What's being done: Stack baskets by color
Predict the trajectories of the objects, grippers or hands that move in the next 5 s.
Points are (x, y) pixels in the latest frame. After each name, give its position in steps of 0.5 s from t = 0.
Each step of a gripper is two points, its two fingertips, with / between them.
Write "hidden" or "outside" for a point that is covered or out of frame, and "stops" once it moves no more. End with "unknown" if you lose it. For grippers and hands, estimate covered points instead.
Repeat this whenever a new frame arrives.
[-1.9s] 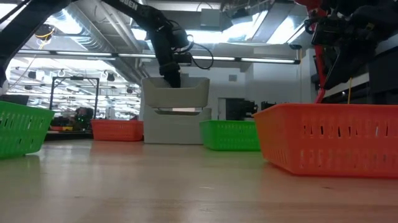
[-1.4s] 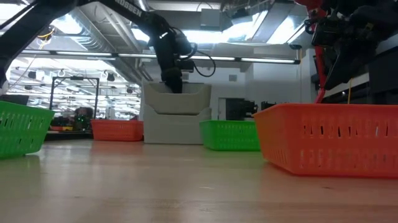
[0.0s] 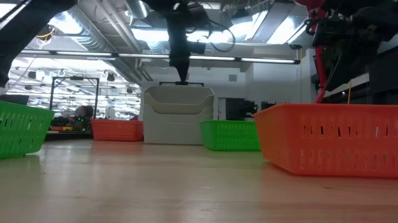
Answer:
gray plastic bin: (178, 104) (178, 108) (178, 116) stops
green slotted basket: (5, 129) (5, 129) (5, 129) (5, 129) (5, 129) (5, 129) (107, 131) (150, 133) (132, 133) (126, 133) (126, 133)
robot's left gripper: (184, 80)/(184, 81) (180, 96)/(180, 96) (180, 101)/(180, 101) (178, 74)/(178, 74) (87, 52)/(87, 52) outside (129, 146)/(129, 146) (176, 103)/(176, 103) (99, 123)/(99, 123) (87, 96)/(87, 96) (49, 115)/(49, 115)

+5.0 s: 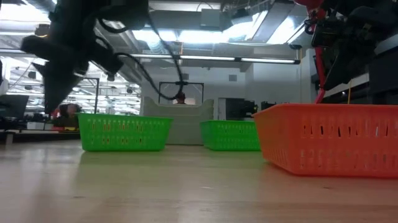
green slotted basket: (126, 133) (149, 133) (162, 133) stops
green slotted basket: (235, 135) (235, 135) (235, 135) (235, 135) (235, 135) (235, 135) (235, 135) (235, 135) (236, 130) (242, 103) (245, 91)
robot's left gripper: (49, 115)/(49, 115) (87, 128)/(87, 128) (123, 127)/(123, 127) (83, 109)/(83, 109) (86, 96)/(86, 96) (125, 61)/(125, 61) (127, 78)/(127, 78) stops
robot's right gripper: (328, 85)/(325, 90) (329, 86)/(326, 91) (324, 82)/(321, 87) (277, 70)/(275, 74) (258, 86)/(256, 88) (260, 104)/(255, 107) (256, 103)/(249, 106) (259, 122)/(251, 124) (257, 149)/(253, 149) (260, 121)/(260, 121) (252, 105)/(252, 105)

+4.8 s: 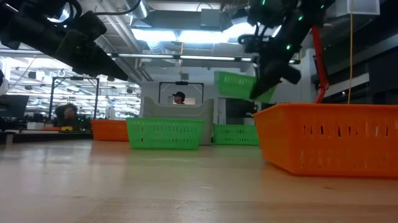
green slotted basket: (165, 133) (165, 133) (165, 133) (165, 133) (165, 133) (165, 133) (165, 133) (166, 133) (167, 133) (189, 123) (241, 97)
green slotted basket: (245, 87) (244, 97) (243, 108) (242, 119) (241, 129) (242, 133) stops
robot's right gripper: (251, 98)/(251, 98) (244, 117)/(244, 117) (244, 126)/(244, 126) (245, 121)/(245, 120) (247, 119)/(246, 118) (228, 86)/(225, 88) (173, 91)/(172, 92) (171, 112)/(170, 112) (175, 124)/(174, 123) (204, 120)/(204, 120) (273, 71)/(273, 71)

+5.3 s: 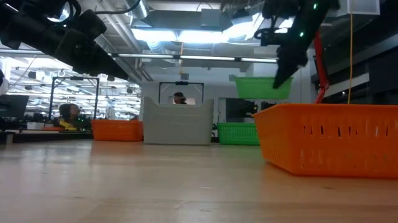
green slotted basket: (264, 88) (243, 105) (242, 121) (243, 129) stops
red-orange slotted basket: (339, 140) (339, 140) (339, 140) (339, 140) (339, 140) (300, 139) (235, 136) (170, 134) (144, 133) stops
robot's left gripper: (128, 75)/(128, 75) (129, 74)/(129, 74) (129, 74)/(129, 74) (129, 74)/(129, 74) (129, 74)/(129, 74) (131, 70)/(131, 70) (137, 50)/(137, 50) (137, 49)/(137, 49) (140, 58)/(140, 57) (134, 87)/(131, 88) (133, 118)/(126, 121)
robot's right gripper: (275, 87)/(275, 87) (249, 105)/(249, 105) (253, 118)/(253, 117) (249, 105)/(249, 103) (291, 63)/(287, 71) (335, 76)/(334, 77) (300, 143)/(300, 143) (192, 65)/(192, 65) (303, 44)/(303, 44) (319, 57)/(319, 57) (322, 59)/(322, 59)

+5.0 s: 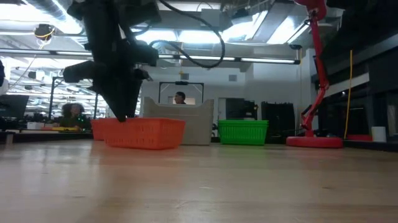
red-orange slotted basket: (144, 133) (115, 103) (87, 73) (113, 94) (118, 111) (120, 113) (121, 115) (120, 123) (119, 127) stops
robot's left gripper: (133, 118)/(126, 121) (112, 142)/(112, 143) (86, 85)/(86, 85) (113, 101)/(113, 101) (112, 116)/(112, 116) (113, 116)/(112, 117) (120, 107)/(117, 109) (126, 95)/(124, 97) (155, 85)/(154, 83) (171, 121)/(169, 122) (185, 114)/(185, 115)
robot's right gripper: (322, 59)/(322, 59) (322, 60)/(322, 60) (323, 60)/(323, 60) (324, 60)/(324, 60) (326, 61)/(326, 61) (326, 61)/(326, 61) (328, 61)/(328, 61) stops

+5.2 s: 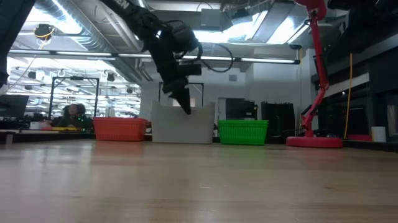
robot's left gripper: (191, 111)/(191, 112) (240, 102)/(241, 103) (250, 120)/(251, 121) (195, 70)/(194, 69) (149, 50)/(149, 50) (111, 65)/(111, 65) (97, 71)/(97, 71) (100, 65)/(101, 65) (97, 62)/(98, 61) (103, 72)/(103, 71) (110, 70)/(110, 70)
robot's right gripper: (329, 60)/(329, 60) (329, 58)/(329, 58) (330, 59)/(330, 59) (295, 96)/(295, 96) (249, 127)/(249, 127) (250, 130)/(250, 130) (258, 132)/(258, 132) (251, 128)/(251, 128) (250, 127)/(250, 127) (259, 63)/(259, 63) (304, 26)/(304, 26)

